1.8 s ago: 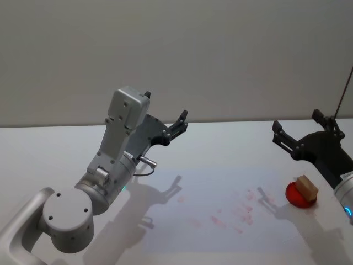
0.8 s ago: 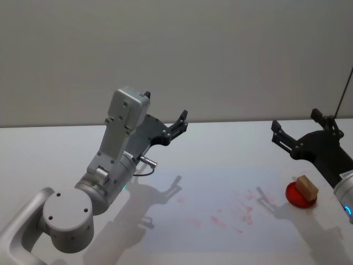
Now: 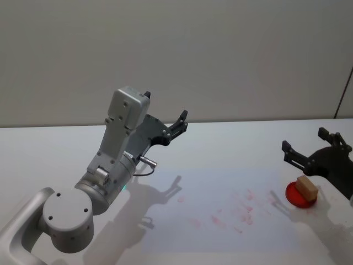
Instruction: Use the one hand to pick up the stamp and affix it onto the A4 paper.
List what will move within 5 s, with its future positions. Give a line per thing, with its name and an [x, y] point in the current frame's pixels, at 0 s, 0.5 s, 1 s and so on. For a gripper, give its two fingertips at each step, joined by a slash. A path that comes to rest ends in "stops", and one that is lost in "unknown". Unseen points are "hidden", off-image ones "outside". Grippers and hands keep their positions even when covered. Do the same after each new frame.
wooden block stamp: [307, 188] [307, 188] [307, 188] [307, 188] [307, 188] [307, 188] [308, 188] [309, 186] [305, 179] [288, 162] [272, 163]
robot's right gripper: [284, 146]/[318, 133] [292, 161]/[325, 148] [298, 171]/[330, 158] [298, 179]/[330, 167] [294, 184]/[326, 172] [292, 189]/[323, 177] [296, 187]/[317, 179] [303, 185]/[311, 182] [299, 177]/[306, 174] [282, 158]/[289, 155] [266, 160]/[273, 158]

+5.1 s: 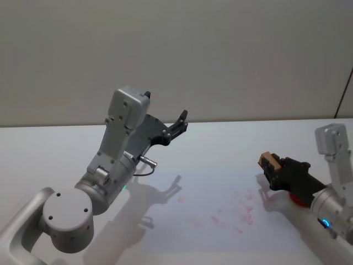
wooden block stamp: [269, 164] [263, 173] [261, 178] [261, 180] [261, 176] [264, 157] [276, 146] [297, 153] [309, 167] [317, 182] [314, 185]
robot's right gripper: [264, 162]/[271, 160] [257, 172]/[264, 169] [255, 176]/[262, 173] [256, 179]/[262, 176] [256, 178]/[262, 175] [258, 156]/[265, 153] [269, 142]/[276, 139] [291, 151]/[298, 147] [306, 167]/[313, 163] [310, 180]/[317, 176] [308, 184]/[315, 181]

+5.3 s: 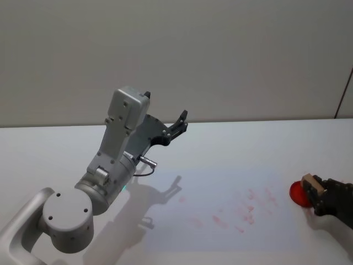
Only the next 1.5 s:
robot's right gripper: [306, 185]/[312, 181] [299, 186]/[312, 179] [293, 181]/[319, 167] unknown

